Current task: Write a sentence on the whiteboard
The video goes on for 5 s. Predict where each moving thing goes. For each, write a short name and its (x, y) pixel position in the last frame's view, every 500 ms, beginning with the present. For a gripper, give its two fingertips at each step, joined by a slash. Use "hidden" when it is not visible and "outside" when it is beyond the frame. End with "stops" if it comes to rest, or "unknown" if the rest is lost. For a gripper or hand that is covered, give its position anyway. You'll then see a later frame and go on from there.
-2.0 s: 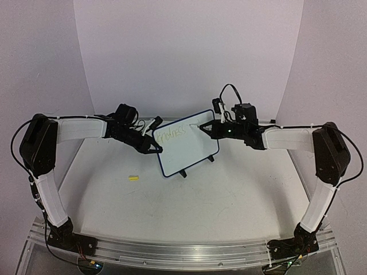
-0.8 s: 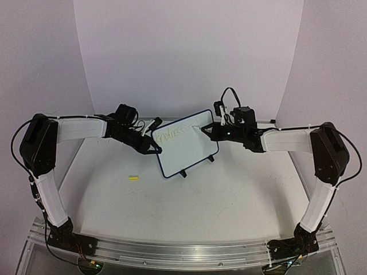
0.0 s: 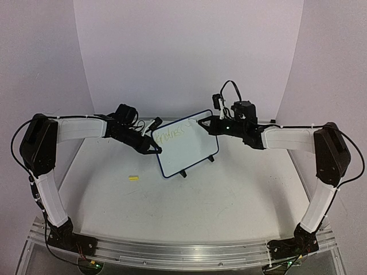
white marker pen: (198, 121) (199, 125) (200, 127) (200, 131) stops
right gripper: (198, 120)/(198, 123) (198, 124)/(198, 127) (199, 126)/(199, 129) (199, 130)/(199, 133) stops

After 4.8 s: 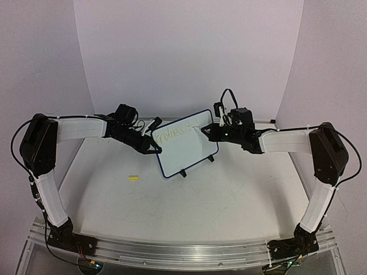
white marker pen: (202, 129) (202, 129) (202, 128) (201, 126) (207, 125) (202, 136) (193, 146) (183, 152) (173, 157) stops
right gripper: (201, 128)/(201, 131) (201, 128)/(201, 131) (201, 127)/(201, 130) (201, 125)/(200, 128) (207, 123)/(207, 126) (202, 135)/(202, 138) (193, 145)/(193, 149) (183, 151)/(183, 154) (173, 156)/(173, 159) stops

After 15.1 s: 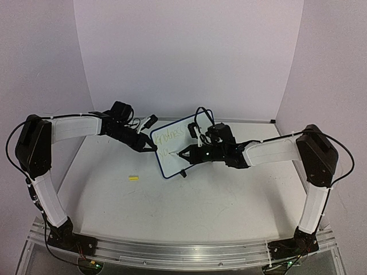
white marker pen: (179, 154) (179, 152) (179, 149) (180, 151) (181, 152) (183, 153) (185, 152) (183, 148) (182, 144) (180, 145) (179, 146)
right gripper: (178, 152)/(178, 155) (179, 151)/(179, 154) (179, 148)/(179, 150) (180, 149)/(180, 152) (181, 151)/(181, 153) (183, 152)/(183, 155) (184, 151)/(184, 154) (183, 147)/(183, 150) (182, 143)/(182, 146) (180, 144)/(180, 147) (179, 145)/(179, 148)

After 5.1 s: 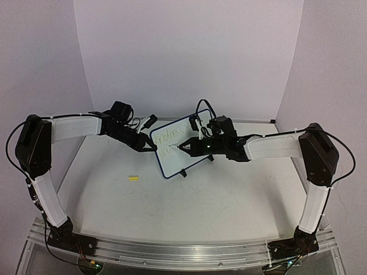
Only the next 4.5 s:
white marker pen: (179, 147) (182, 150) (182, 150) (181, 147) (182, 147) (184, 146) (186, 142) stops
right gripper: (179, 145)/(179, 148) (182, 149)/(182, 152) (182, 149)/(182, 152) (181, 146)/(181, 149) (182, 146)/(182, 149) (183, 144)/(183, 147) (186, 141)/(186, 144) stops

